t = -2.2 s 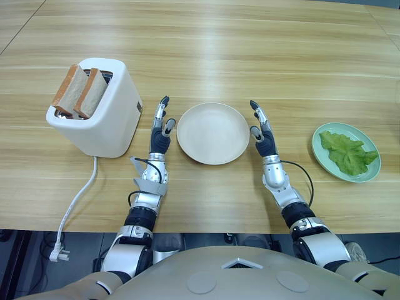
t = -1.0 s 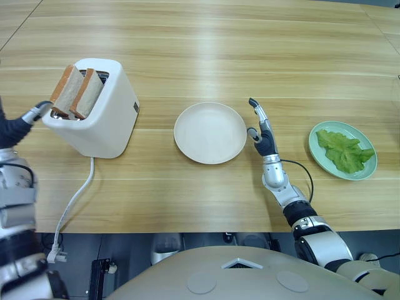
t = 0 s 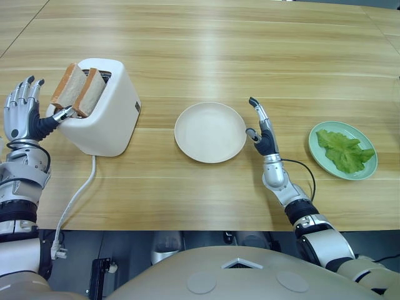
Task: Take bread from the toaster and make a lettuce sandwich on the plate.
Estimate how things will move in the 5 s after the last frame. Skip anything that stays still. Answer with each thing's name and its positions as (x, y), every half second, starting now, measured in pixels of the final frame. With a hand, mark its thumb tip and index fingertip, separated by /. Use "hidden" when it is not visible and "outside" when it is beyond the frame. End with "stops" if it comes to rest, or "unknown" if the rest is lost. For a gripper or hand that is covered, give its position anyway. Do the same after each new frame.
white bread slice: (71, 92) (75, 91) (52, 57) (146, 92) (216, 131) (212, 135) (203, 147) stops
white bread slice: (90, 94) (93, 95) (90, 94) (92, 93) (94, 92) (94, 93) (95, 94) (100, 91) stops
green lettuce leaf: (344, 151) (346, 151) (345, 152) (348, 153) (349, 154) (348, 153) (346, 151) (335, 142) (266, 123) (206, 134) (205, 141)
beige plate: (211, 133) (211, 133) (211, 133) (213, 133) (212, 133) (207, 135) (200, 142) stops
left robot hand: (74, 109)/(42, 81) (73, 99)/(59, 89) (35, 73)/(22, 59) (127, 93)/(119, 79) (204, 117)/(196, 109) (204, 122)/(194, 116) (201, 137)/(191, 119) (191, 132)/(183, 90) (167, 131)/(147, 82) (136, 122)/(100, 74) (112, 110)/(71, 76)
right robot hand: (248, 131)/(251, 98) (248, 131)/(252, 98) (253, 126)/(259, 95) (286, 120)/(302, 86) (325, 130)/(348, 101) (346, 148)/(373, 129) (337, 160)/(362, 148) (345, 154)/(351, 142) (275, 130)/(277, 114) (217, 138)/(213, 122) (212, 150)/(210, 128)

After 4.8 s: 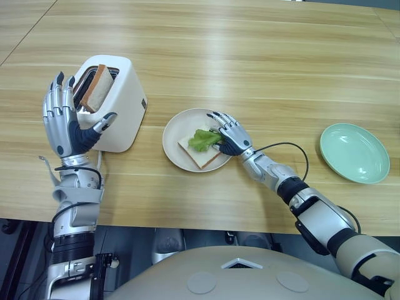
white bread slice: (203, 147) (203, 147) (203, 147) (203, 147) (203, 147) (203, 147) (202, 147) (198, 147) (195, 149) (197, 148) (203, 138)
white bread slice: (97, 90) (97, 90) (97, 89) (96, 86) (130, 49) (208, 122) (205, 137) (198, 136) (195, 139) (197, 140) (204, 130)
green lettuce leaf: (206, 140) (203, 142) (204, 141) (204, 141) (204, 141) (204, 141) (201, 140) (195, 140) (192, 142) (192, 141) (199, 131)
beige plate: (199, 140) (199, 140) (200, 140) (200, 140) (200, 140) (200, 140) (198, 141) (194, 142) (191, 144) (192, 143) (200, 133)
left robot hand: (116, 114)/(73, 77) (106, 102)/(69, 73) (97, 95)/(82, 86) (93, 93)/(80, 83) (113, 52)/(97, 39) (196, 116)/(189, 108) (194, 130)/(188, 123) (190, 131)/(182, 124) (183, 151)/(175, 141) (169, 186)/(168, 175) (179, 176)/(181, 165)
right robot hand: (214, 146)/(212, 129) (209, 156)/(208, 127) (221, 154)/(224, 121) (236, 140)/(244, 101) (232, 140)/(242, 99) (224, 152)/(229, 104) (213, 171)/(211, 127) (202, 182)/(196, 149) (208, 178)/(202, 151) (230, 167)/(226, 153) (219, 179)/(215, 169)

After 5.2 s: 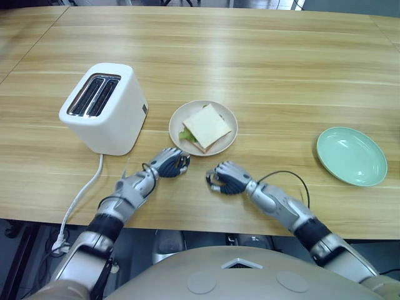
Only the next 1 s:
white bread slice: (206, 133) (211, 121) (216, 110)
white bread slice: (207, 126) (213, 114) (218, 103)
green lettuce leaf: (202, 126) (208, 115) (213, 104)
beige plate: (203, 128) (208, 117) (214, 105)
left robot hand: (186, 168)/(188, 157) (176, 148)/(178, 129) (166, 127)/(167, 100)
right robot hand: (211, 186)/(208, 176) (227, 161)/(227, 144) (243, 136)/(246, 113)

